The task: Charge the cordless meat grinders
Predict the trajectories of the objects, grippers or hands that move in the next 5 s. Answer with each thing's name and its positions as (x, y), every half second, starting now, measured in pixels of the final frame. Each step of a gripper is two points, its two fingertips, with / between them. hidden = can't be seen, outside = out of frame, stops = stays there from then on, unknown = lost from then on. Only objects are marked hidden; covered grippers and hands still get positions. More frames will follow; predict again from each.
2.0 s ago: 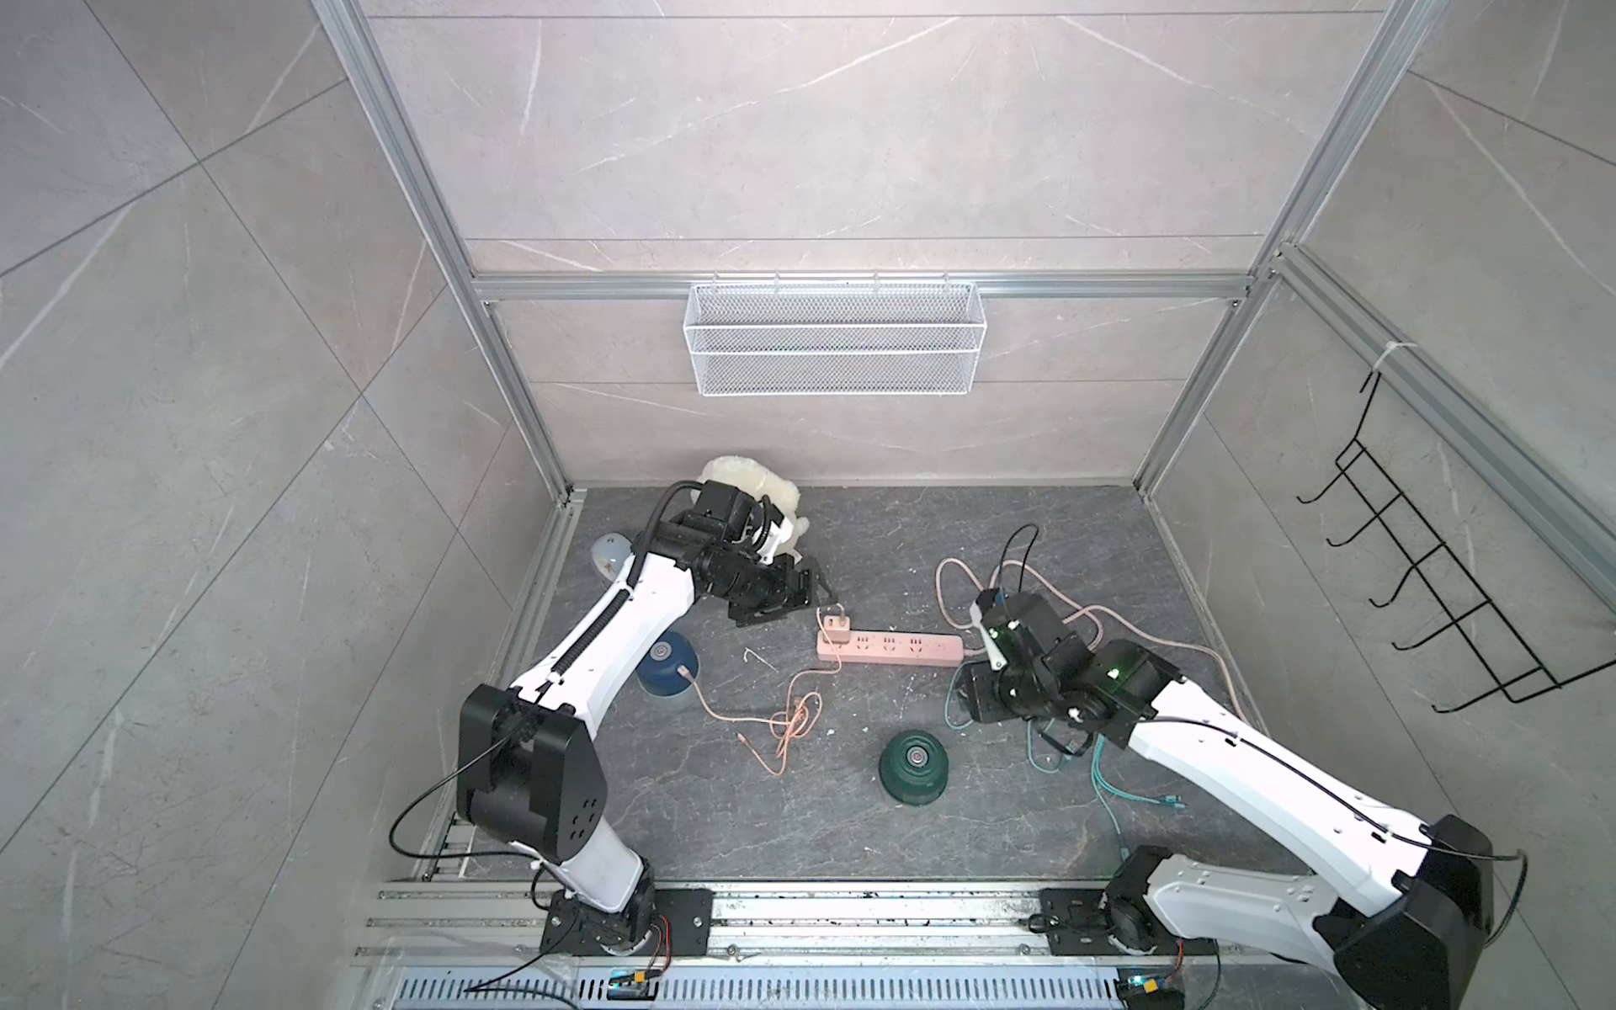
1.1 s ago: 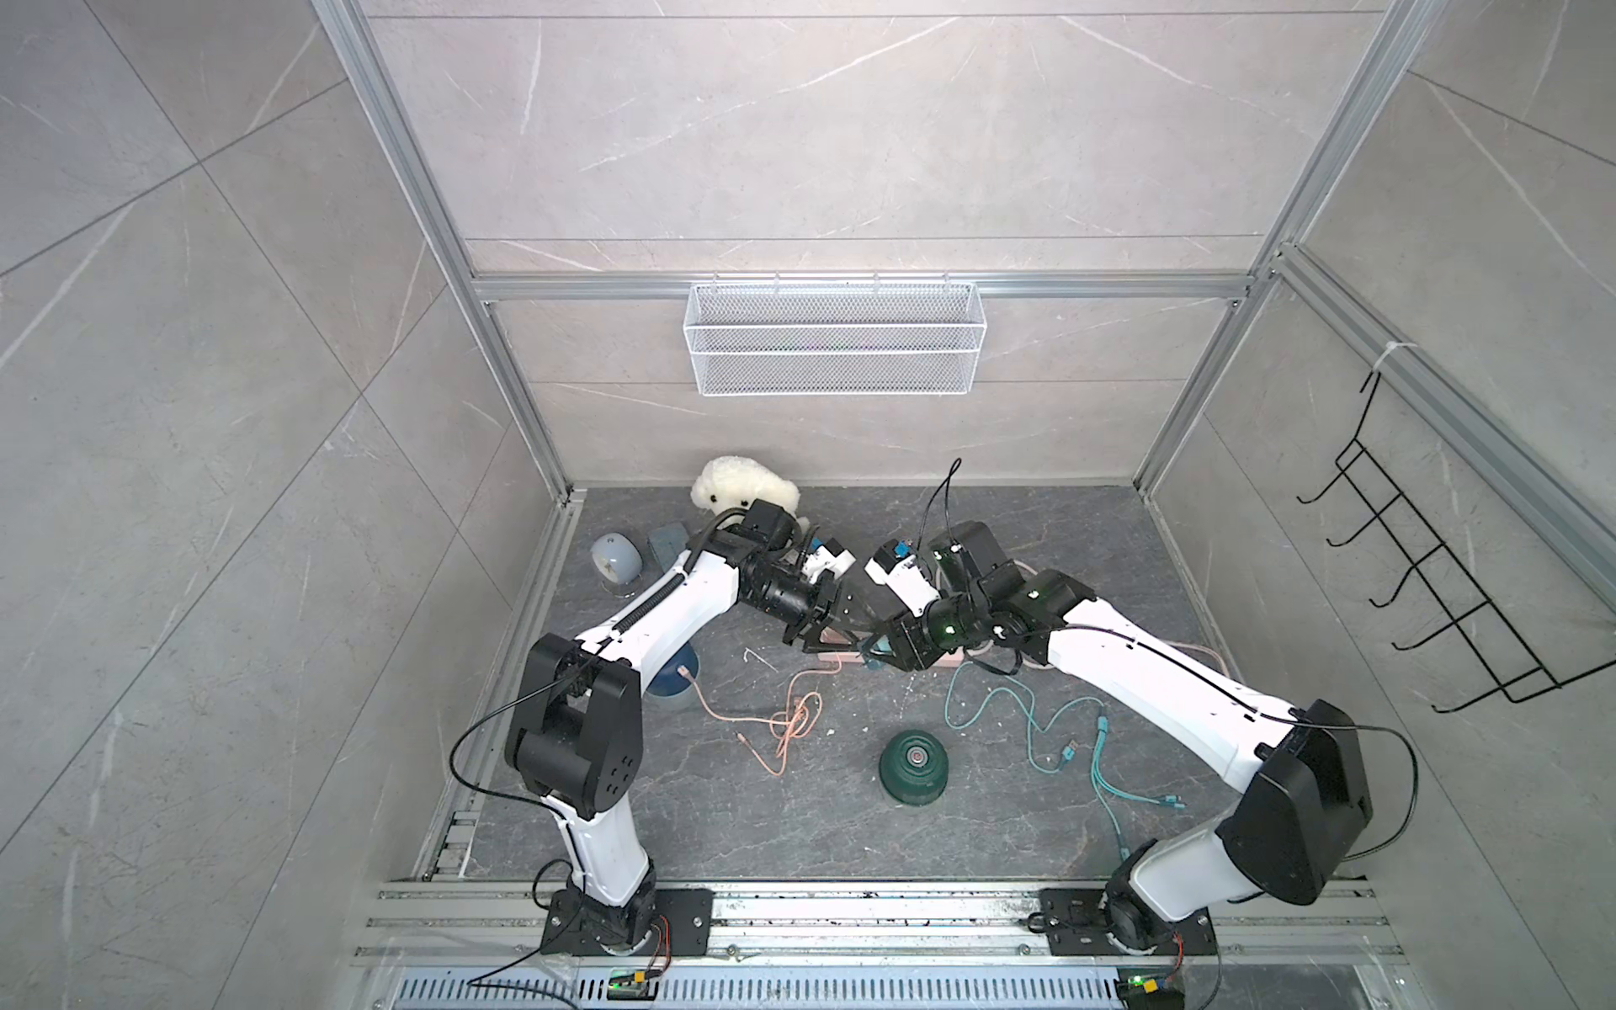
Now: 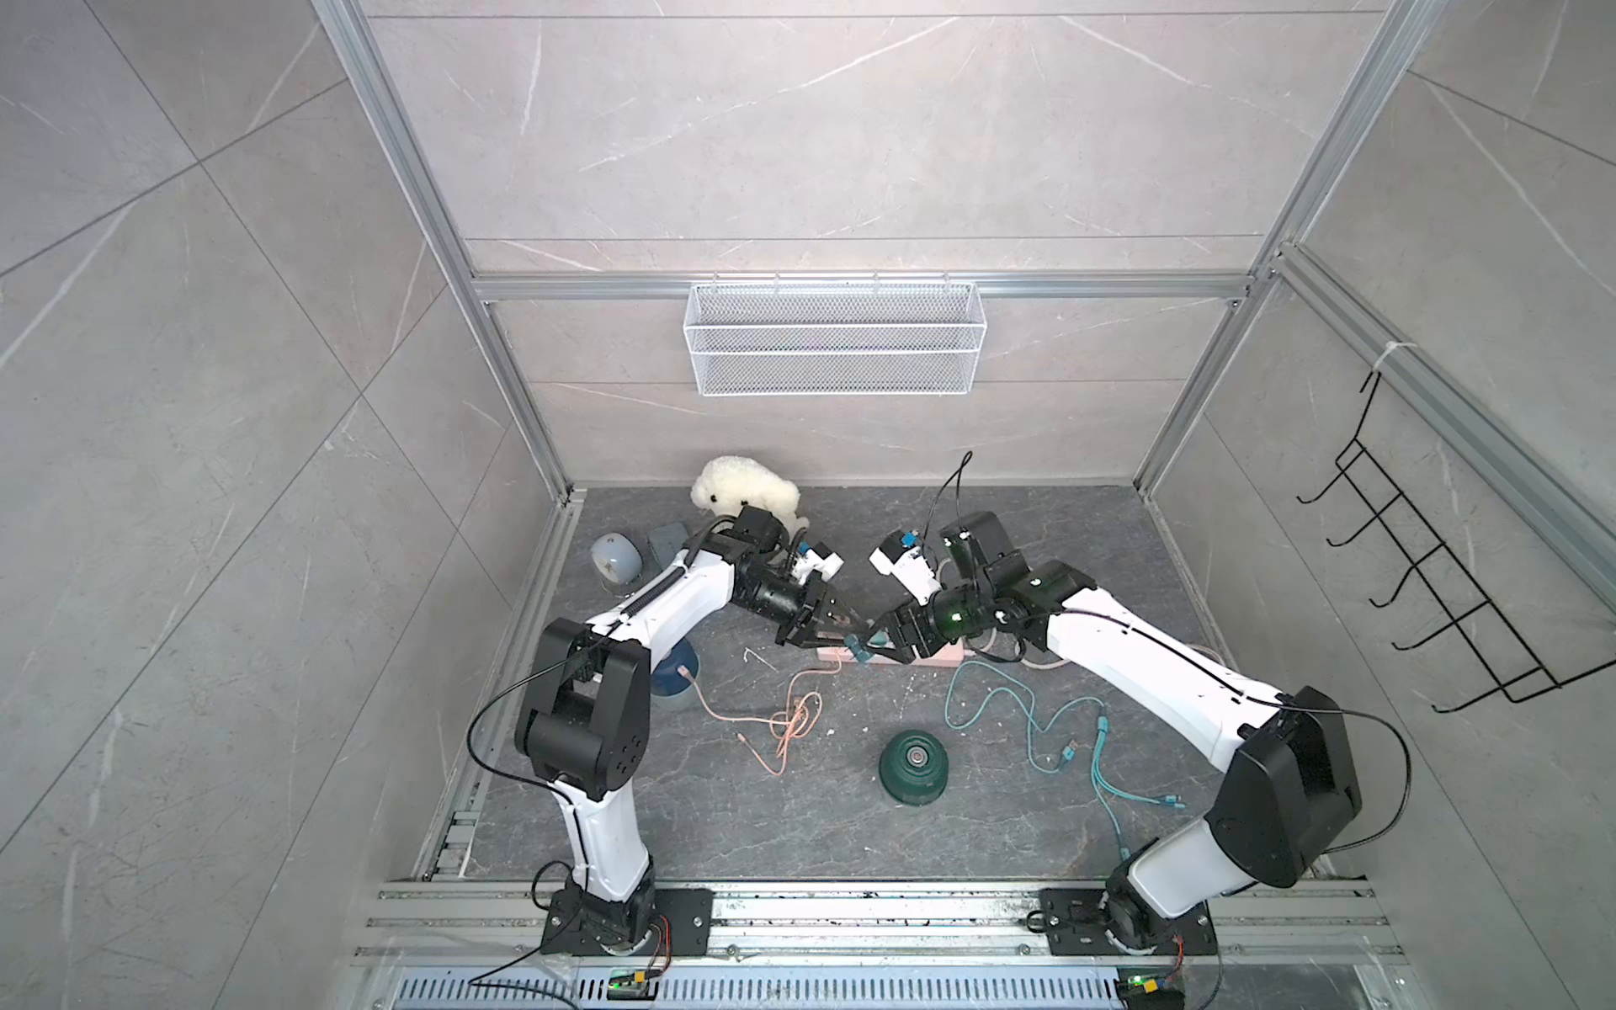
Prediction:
teal USB charger adapter: (864, 646) (871, 614) (873, 627) (883, 630) (913, 627) stops
robot's left gripper: (857, 641)/(866, 631) (864, 614)/(868, 609) (871, 620)/(873, 616) (837, 592)/(857, 583) (763, 584)/(807, 568) (749, 582)/(793, 564) (749, 582)/(793, 564) (750, 582)/(793, 564) (748, 587)/(792, 568) (745, 573)/(792, 558) (756, 543)/(812, 541)
robot's right gripper: (861, 644)/(885, 628) (882, 622)/(894, 611) (879, 622)/(881, 618) (885, 623)/(889, 618) (923, 629)/(930, 617) (921, 630)/(923, 617) (918, 632)/(919, 619) (921, 637)/(920, 623) (918, 635)/(923, 601) (911, 610)/(943, 560) (971, 613)/(1042, 605)

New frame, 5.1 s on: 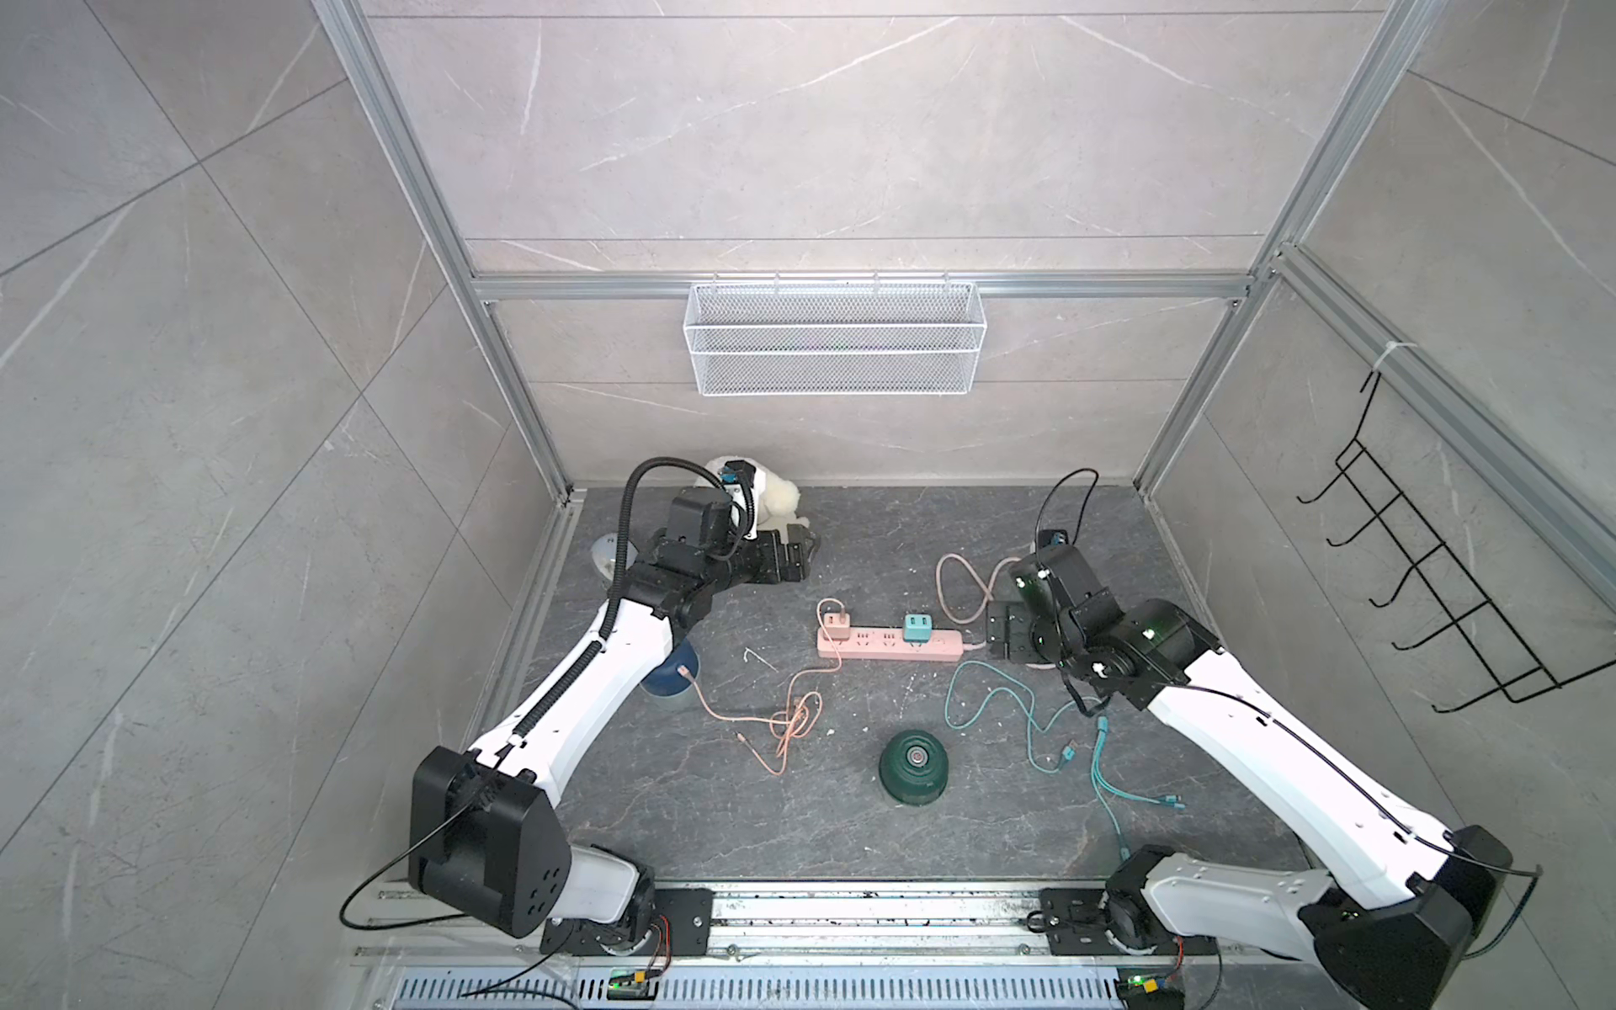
teal multi-head charging cable: (1060, 747) (1060, 747) (1060, 747) (1060, 745) (1058, 741) (1045, 733) (1027, 728) stops
robot's left gripper: (760, 540)/(816, 540) (787, 536)/(836, 529) (784, 532)/(835, 530) (788, 540)/(837, 537) (790, 536)/(838, 534) (815, 523)/(858, 521) (852, 547)/(881, 543) (879, 574)/(889, 573) (880, 584)/(881, 584) (880, 577)/(881, 577) (878, 559)/(879, 558)
robot's right gripper: (994, 622)/(1069, 622) (1037, 714)/(1090, 735) (1039, 754)/(1075, 776) (1051, 746)/(1070, 758) (1024, 724)/(1031, 726) (987, 630)/(990, 629) (910, 591)/(912, 589) (884, 592)/(886, 590) (880, 592)/(882, 590) (876, 602)/(888, 590) (896, 588)/(912, 580)

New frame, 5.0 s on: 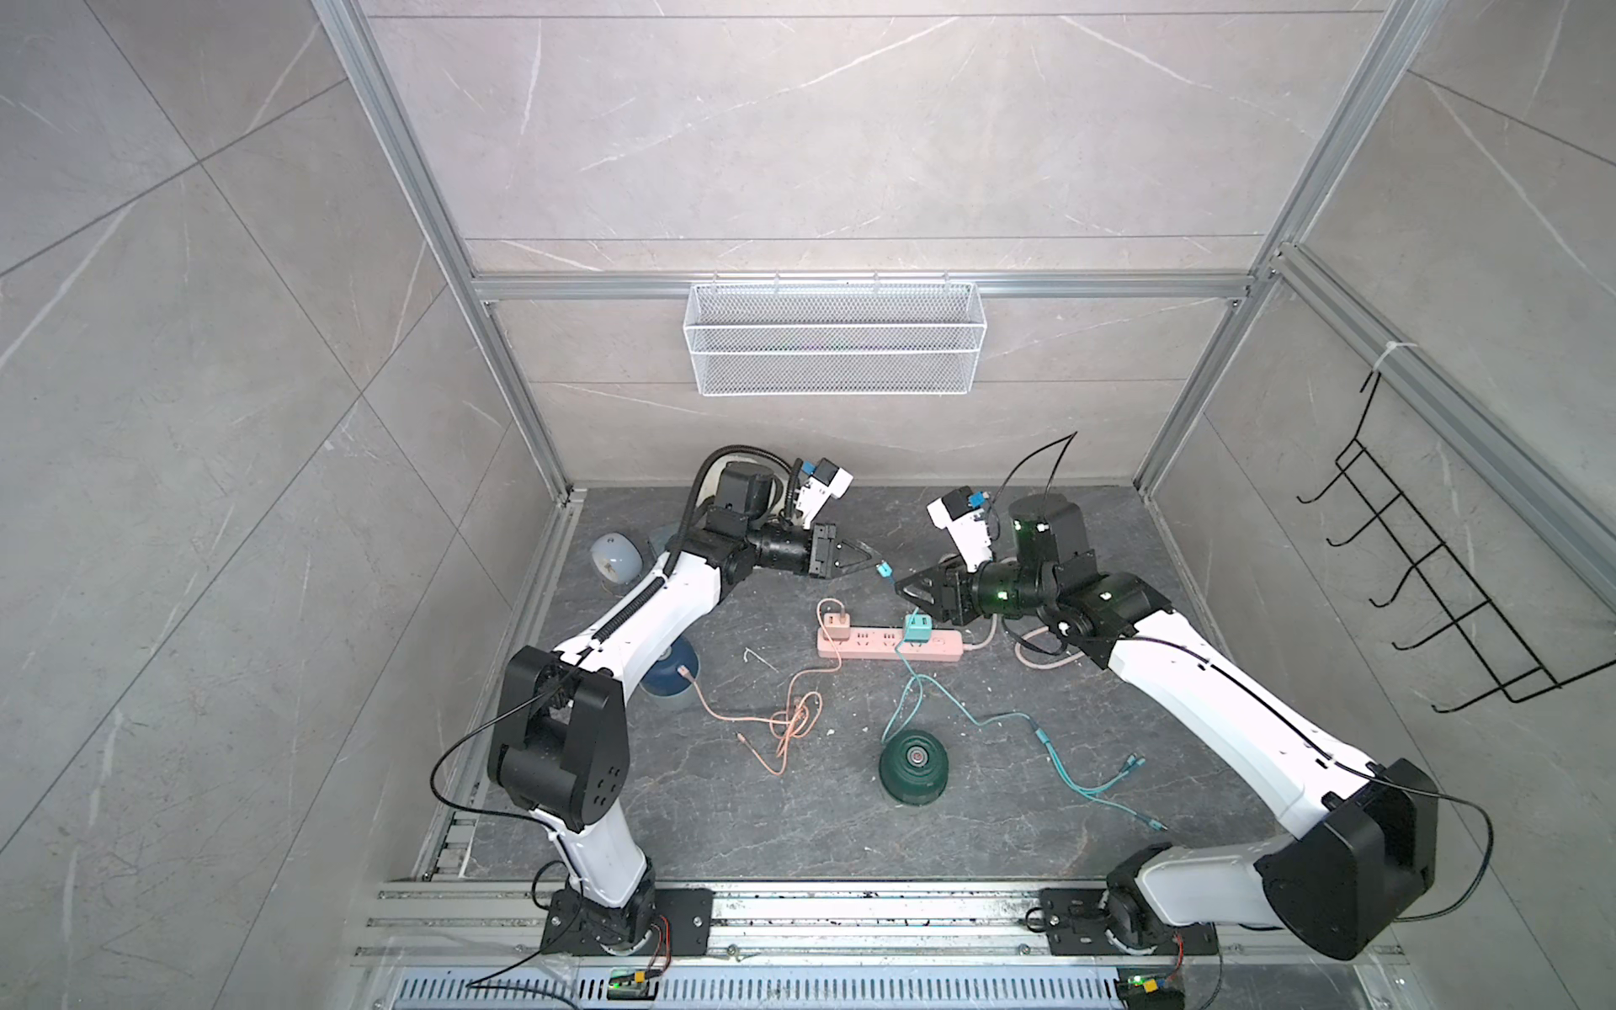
robot's left gripper: (878, 559)/(879, 558) (863, 532)/(864, 531) (857, 508)/(858, 506) (865, 503)/(866, 501) (866, 505)/(866, 503) (865, 506)/(865, 503) (865, 521)/(870, 503) (809, 545)/(830, 522) (766, 561)/(793, 540) stops
robot's right gripper: (896, 588)/(912, 580) (874, 576)/(890, 579) (871, 557)/(882, 566) (868, 519)/(873, 529) (879, 500)/(881, 509) (878, 495)/(879, 500) (878, 503)/(879, 506) (913, 526)/(918, 526) (918, 595)/(922, 594) stops

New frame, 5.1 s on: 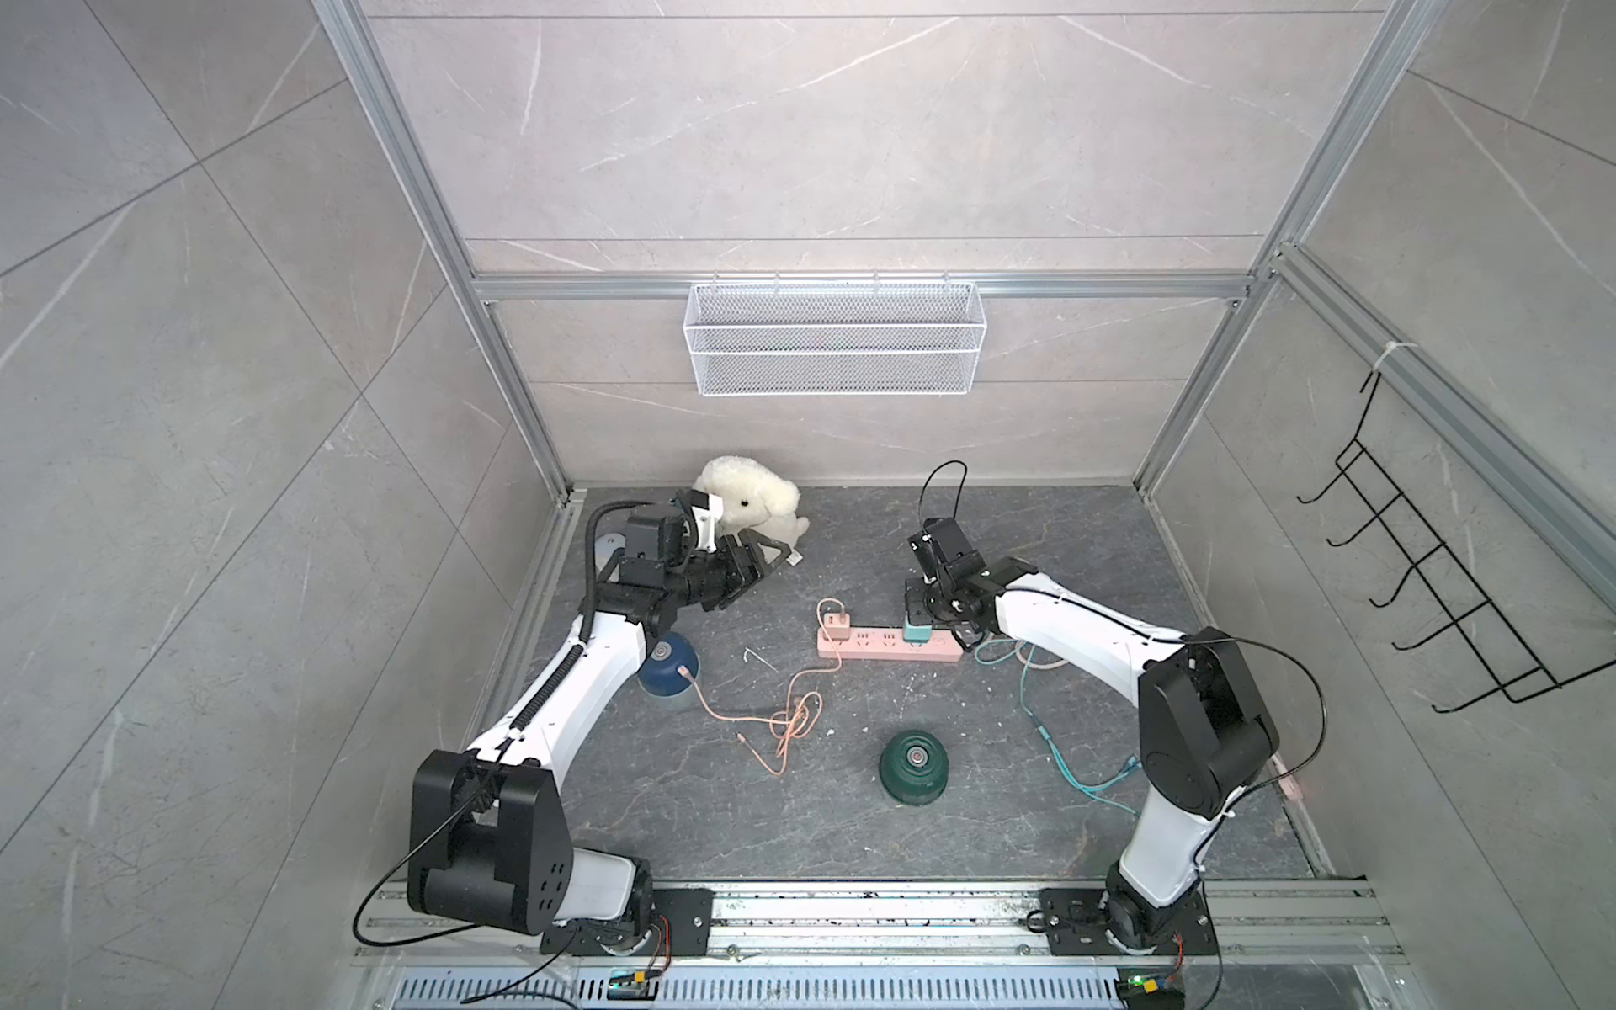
teal multi-head charging cable: (1040, 720) (1039, 720) (1038, 720) (1038, 720) (1037, 720) (1034, 720) (1032, 720) (1030, 720) (1027, 720) (1013, 721) (995, 711)
robot's right gripper: (924, 601)/(928, 601) (929, 605)/(933, 604) (935, 617)/(939, 617) (926, 602)/(930, 602) (921, 604)/(925, 604) (925, 604)/(929, 604) (922, 612)/(926, 612) (922, 608)/(927, 609) (924, 641)/(952, 641) (1017, 660)/(1060, 669) (1024, 738)/(1068, 754)

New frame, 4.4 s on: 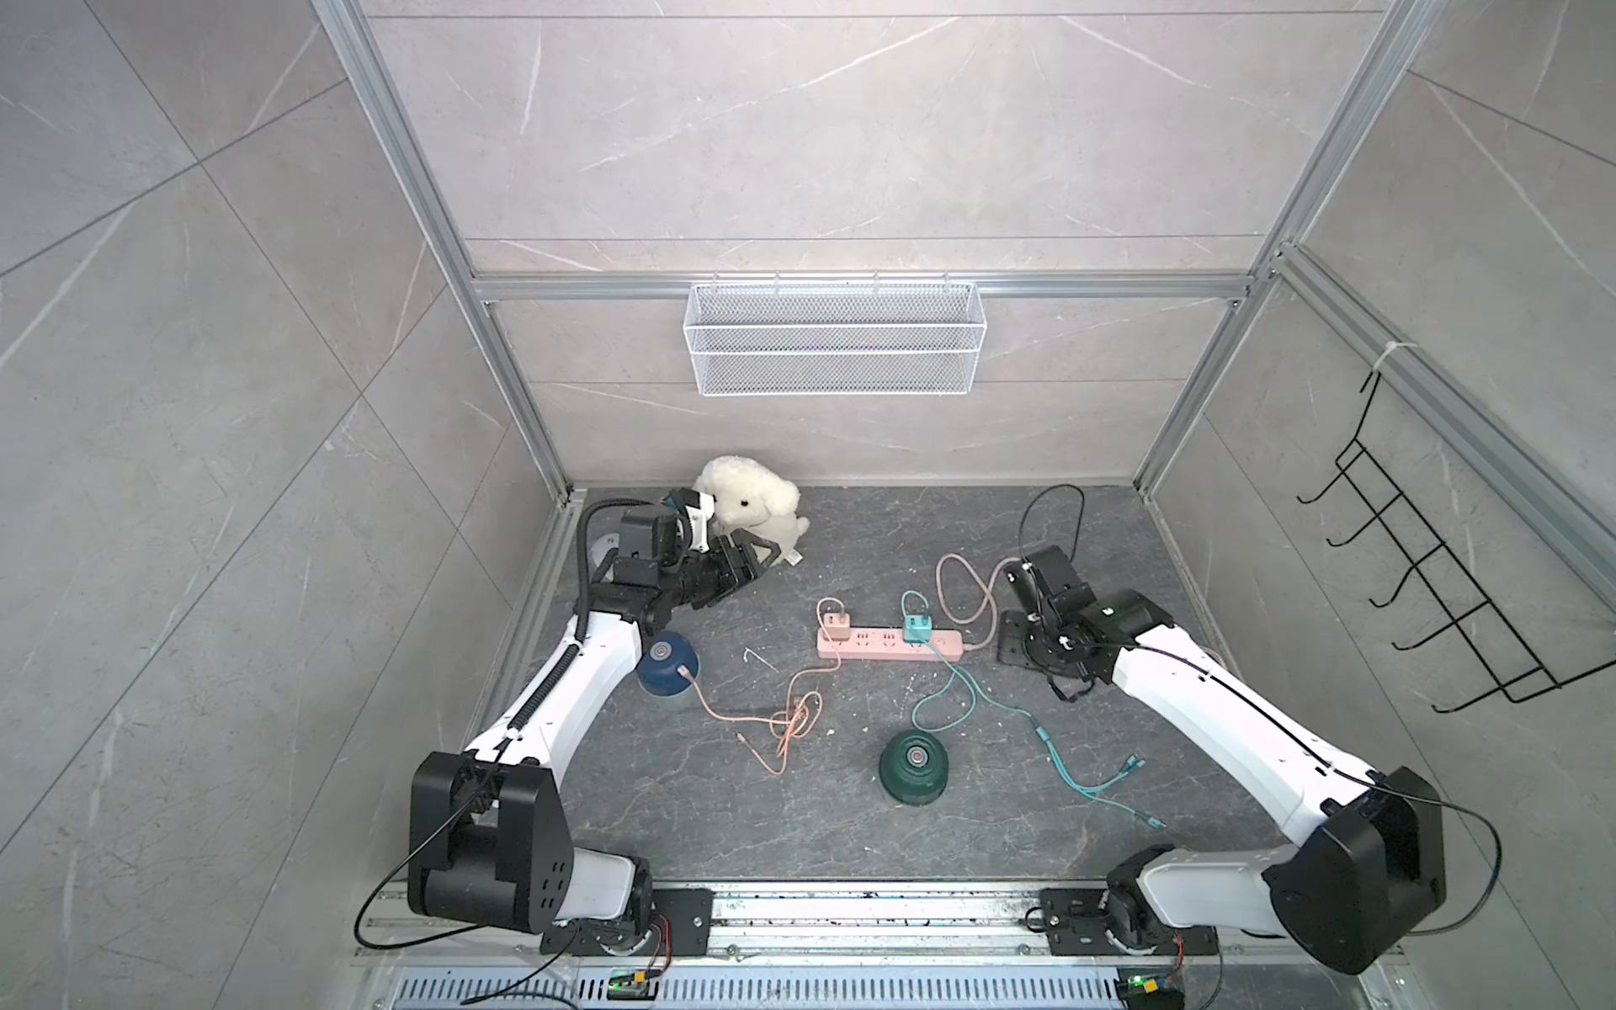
teal multi-head charging cable: (1015, 722) (998, 712) (980, 703) (974, 695) (973, 687) (972, 680) (967, 676) (958, 669) (948, 662) (936, 658) (923, 658)
robot's left gripper: (748, 569)/(778, 550) (750, 575)/(781, 557) (751, 576)/(783, 558) (753, 574)/(784, 557) (757, 572)/(788, 555) (761, 572)/(792, 555) (761, 573)/(792, 556) (770, 578)/(801, 562) (834, 599)/(861, 588) (877, 616)/(895, 603) (889, 608)/(895, 602)
robot's right gripper: (1003, 643)/(1046, 651) (1025, 740)/(1071, 755) (1019, 734)/(1023, 735) (1009, 641)/(1013, 644) (1014, 662)/(1039, 671) (1011, 716)/(1039, 721) (1013, 728)/(1022, 730) (990, 699)/(991, 699) (960, 621)/(960, 622) (905, 587)/(905, 588) (901, 576)/(902, 576)

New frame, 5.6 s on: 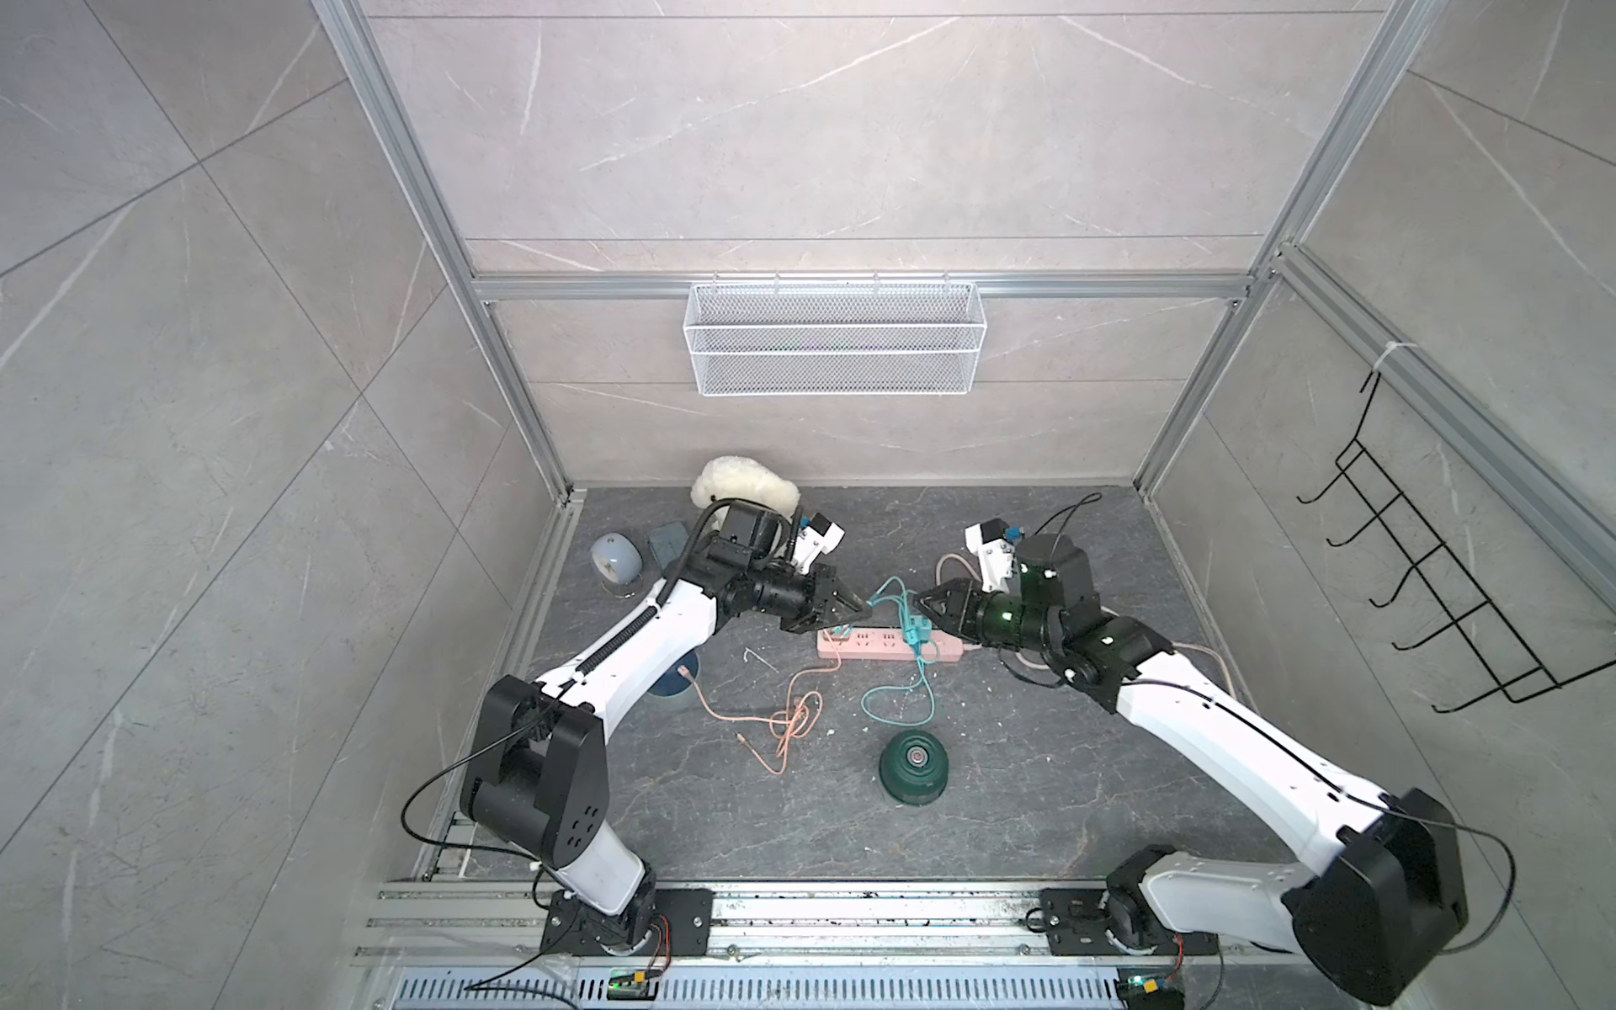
teal multi-head charging cable: (909, 656) (905, 668) (906, 679) (901, 684) (896, 689) (904, 699) (901, 687) (897, 678) (895, 674) (886, 683) (874, 699)
robot's left gripper: (869, 615)/(871, 614) (866, 693)/(868, 693) (864, 696)/(865, 697) (862, 700)/(863, 701) (860, 696)/(862, 697) (861, 679)/(866, 683) (851, 646)/(862, 652) (866, 621)/(870, 622) (865, 628)/(870, 628) (868, 630)/(869, 630) (845, 626)/(853, 626)
robot's right gripper: (913, 600)/(921, 603) (890, 648)/(898, 635) (882, 693)/(882, 678) (874, 689)/(874, 684) (874, 688)/(873, 679) (878, 677)/(878, 676) (885, 649)/(885, 648) (881, 636)/(882, 635) (881, 626)/(881, 625) (881, 627)/(882, 625) (882, 649)/(886, 644)

